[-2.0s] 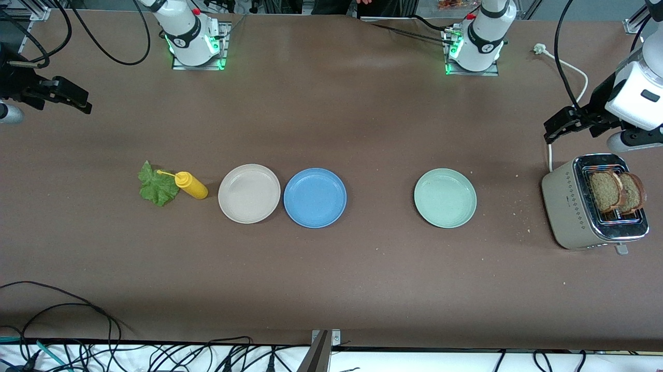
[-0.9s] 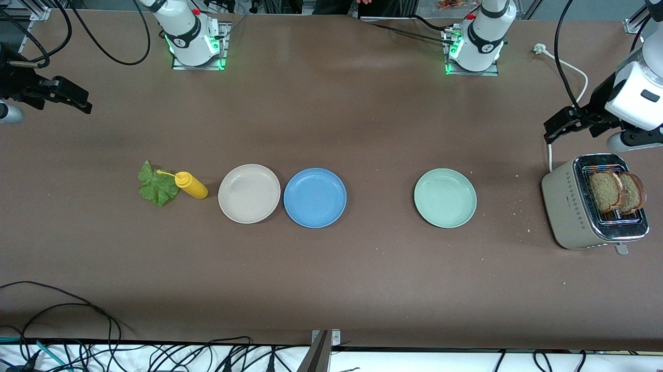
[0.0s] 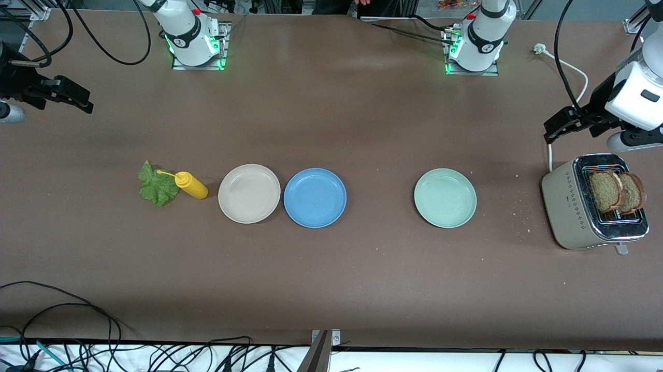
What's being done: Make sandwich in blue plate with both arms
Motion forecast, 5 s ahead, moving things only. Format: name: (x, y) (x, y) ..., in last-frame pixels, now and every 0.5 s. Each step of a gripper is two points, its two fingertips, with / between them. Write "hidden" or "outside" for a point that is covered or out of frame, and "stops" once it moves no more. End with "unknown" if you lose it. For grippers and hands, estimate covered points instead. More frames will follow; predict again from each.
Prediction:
right gripper: (545, 135)/(548, 143) (545, 135)/(548, 143) (545, 135)/(548, 143) (545, 135)/(548, 143) (545, 135)/(548, 143) (546, 135)/(549, 143) (546, 135)/(549, 143) (546, 135)/(549, 143) (547, 136)/(550, 144) (551, 137)/(554, 145) (553, 146)/(556, 154)

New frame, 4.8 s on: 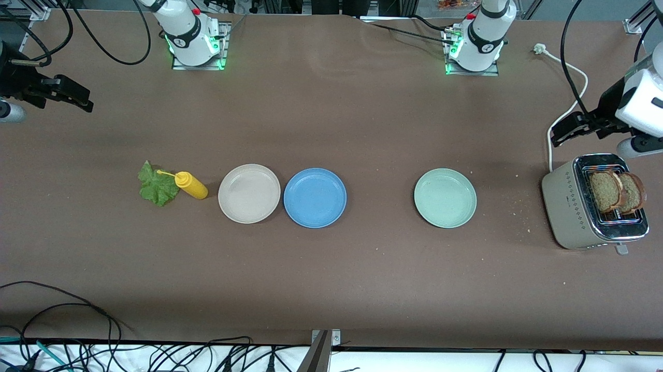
slice of brown bread: (605, 192) (605, 192) (605, 192) (605, 192) (605, 192) (605, 192) (605, 192) (606, 189) (613, 174) (624, 159) (597, 161)
right gripper: (551, 138)/(554, 146) (557, 161)/(560, 170) (566, 180)/(569, 189) (580, 189)/(582, 198) (593, 199)/(595, 207) (597, 200)/(599, 208) (600, 196)/(601, 201) (609, 190)/(610, 195) (627, 172)/(628, 177) (643, 156)/(644, 162) (612, 159)/(613, 165)

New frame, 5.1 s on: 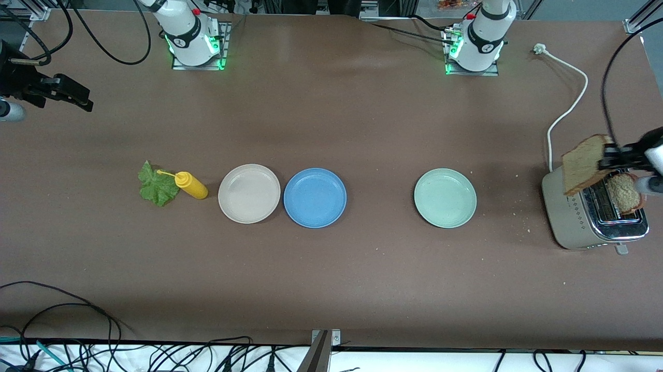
slice of brown bread: (585, 164) (490, 169) (413, 170) (351, 168) (318, 178) (307, 191) (306, 191) (310, 192) (315, 194) stops
right gripper: (599, 161)/(600, 167) (500, 166)/(500, 172) (425, 169)/(425, 175) (363, 172)/(363, 177) (326, 178)/(326, 183) (316, 190)/(316, 195) (314, 189)/(314, 194) (314, 192)/(314, 200) (330, 210)/(331, 218) (387, 200)/(389, 209) (452, 184)/(454, 194)

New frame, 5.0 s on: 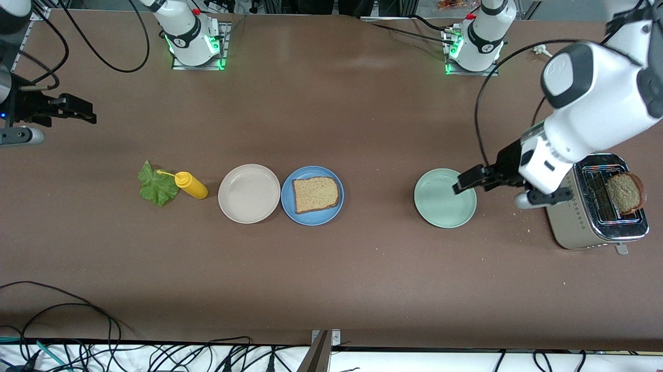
green lettuce leaf: (157, 185) (157, 185) (157, 185) (157, 185) (158, 185) (150, 183) (135, 180) (120, 177) (142, 171) (215, 174) (284, 187)
left gripper: (96, 116)/(95, 123) (109, 144)/(109, 150) (140, 162)/(140, 171) (154, 170)/(154, 179) (159, 176)/(158, 184) (147, 176)/(147, 183) (130, 173)/(130, 180) (113, 171)/(113, 177) (137, 161)/(137, 167) (214, 161)/(214, 167) (287, 176)/(287, 181)
right gripper: (454, 184)/(456, 193) (512, 137)/(514, 146) (548, 117)/(550, 126) (548, 121)/(551, 129) stops

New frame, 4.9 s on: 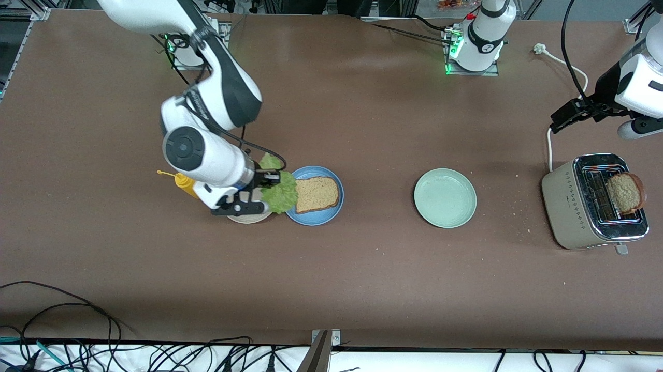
green lettuce leaf: (278, 187) (316, 189) (313, 197) stops
left gripper: (281, 176)/(281, 181) (319, 178)/(319, 184) (320, 181)/(320, 189) (312, 183)/(312, 193) (250, 161)/(250, 171) (157, 151)/(159, 160) (122, 155)/(103, 179) (131, 161)/(125, 190) (147, 167)/(149, 199) (169, 171)/(173, 203) (187, 172)/(191, 200)

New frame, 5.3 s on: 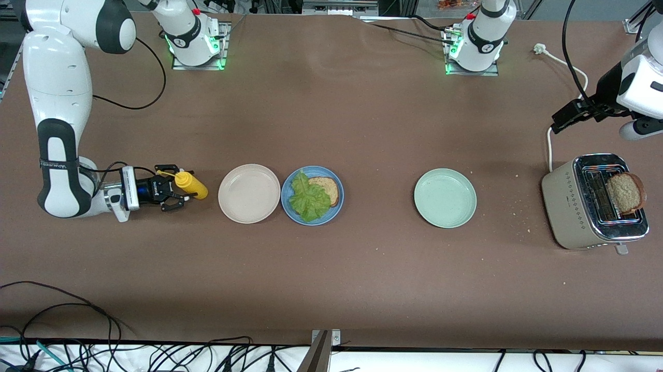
yellow mustard bottle: (190, 184) (185, 184) (182, 184) (196, 185) (219, 183) (230, 173) (235, 172) (239, 172) (240, 172) (227, 167) (194, 165)
left gripper: (193, 173)/(196, 195) (185, 176)/(186, 194) (180, 179)/(180, 194) (193, 180)/(192, 195) (220, 176)/(217, 190) (235, 168)/(235, 181) (241, 167)/(241, 180) (244, 168)/(245, 180) (244, 167)/(244, 179) (226, 161)/(225, 176) (186, 162)/(191, 175)
right gripper: (551, 126)/(554, 133) (551, 126)/(554, 133) (552, 126)/(555, 133) (552, 126)/(555, 133) (551, 125)/(554, 132) (549, 122)/(552, 130) (550, 128)/(553, 135) (552, 135)/(555, 143) (559, 145)/(562, 153) (586, 165)/(588, 173) (595, 181)/(596, 190)

